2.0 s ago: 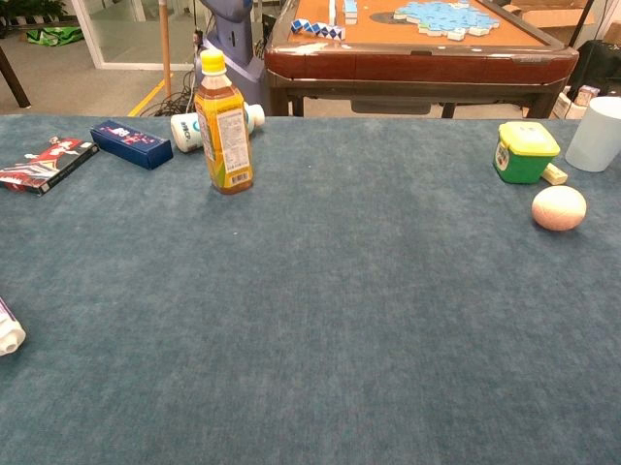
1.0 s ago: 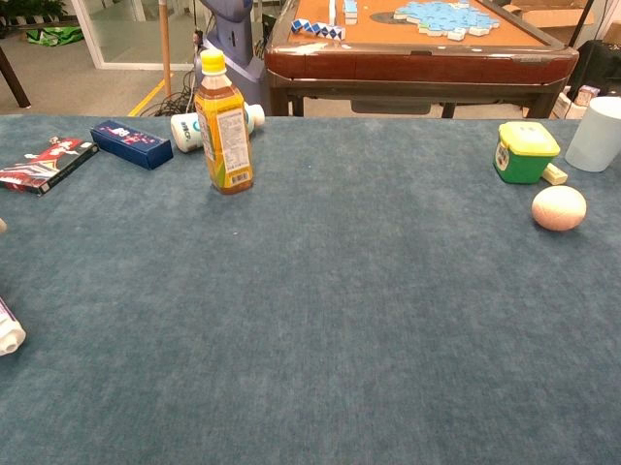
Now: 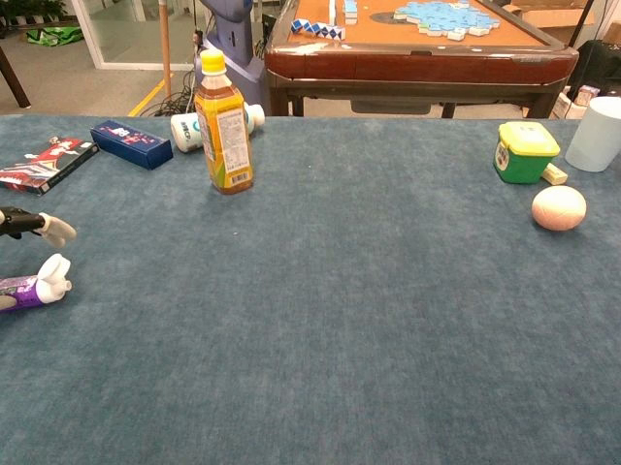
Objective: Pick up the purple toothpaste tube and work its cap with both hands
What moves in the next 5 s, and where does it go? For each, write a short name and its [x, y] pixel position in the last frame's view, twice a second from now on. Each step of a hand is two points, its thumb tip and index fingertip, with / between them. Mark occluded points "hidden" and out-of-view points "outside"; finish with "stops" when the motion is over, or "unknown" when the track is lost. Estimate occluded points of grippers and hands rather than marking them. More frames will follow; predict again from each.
purple toothpaste tube: [17, 291] [17, 291] [20, 290] [23, 288] [36, 273] [59, 244] [150, 207] [209, 193] [234, 190] [230, 185] [223, 170]
left robot hand: [0, 282]/[75, 235] [0, 295]/[23, 254] [0, 304]/[13, 270] [0, 304]/[16, 277] [12, 288]/[32, 263] [42, 257]/[61, 232] [127, 221]/[146, 192] [184, 208]/[202, 176] [209, 207]/[226, 173] [204, 201]/[220, 167] [195, 188]/[210, 154]
right robot hand: outside outside outside outside outside outside [459, 19]/[398, 30] [380, 37]/[345, 58] [297, 76]/[288, 100] [303, 97]/[298, 119] [314, 88]/[305, 107]

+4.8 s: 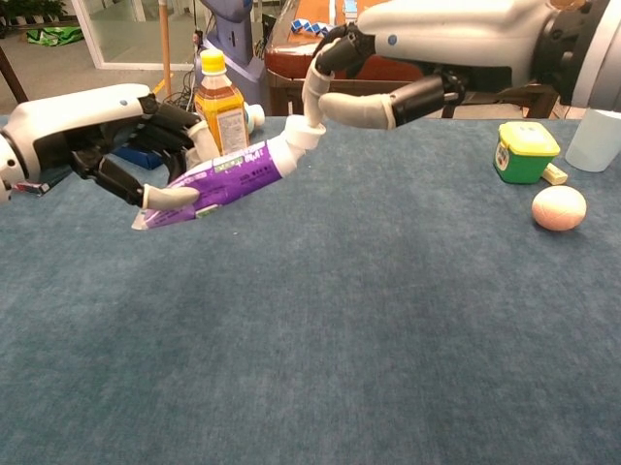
purple toothpaste tube: [227, 178] [217, 159] [218, 137] [227, 117] [233, 106] [236, 105] [236, 108] [231, 102] [228, 105] [213, 125] [195, 196]
left robot hand: [199, 195]/[213, 162] [189, 177]/[204, 142] [191, 157]/[203, 120] [198, 140]/[209, 103] [204, 131]/[214, 95] [208, 131]/[216, 95] [209, 132]/[216, 96] [206, 122]/[212, 89] [205, 122]/[211, 89] [191, 139]/[199, 106] [178, 203]/[190, 176]
right robot hand: [319, 103]/[313, 126] [306, 65]/[292, 77] outside [267, 0]/[238, 0] [262, 0]/[227, 0] [251, 0]/[212, 0] [241, 0]/[202, 0] [238, 0]/[199, 0] [234, 0]/[197, 0] outside outside

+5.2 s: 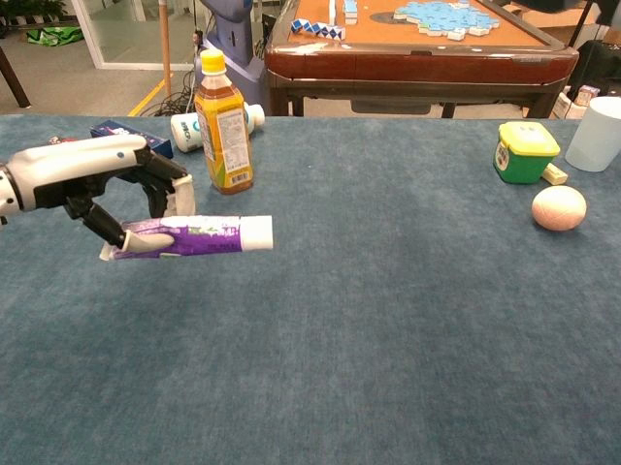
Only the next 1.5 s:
purple toothpaste tube: [188, 236] [185, 295] stops
left robot hand: [174, 240]/[187, 217] [164, 273]/[193, 252] [98, 218]/[141, 191] outside

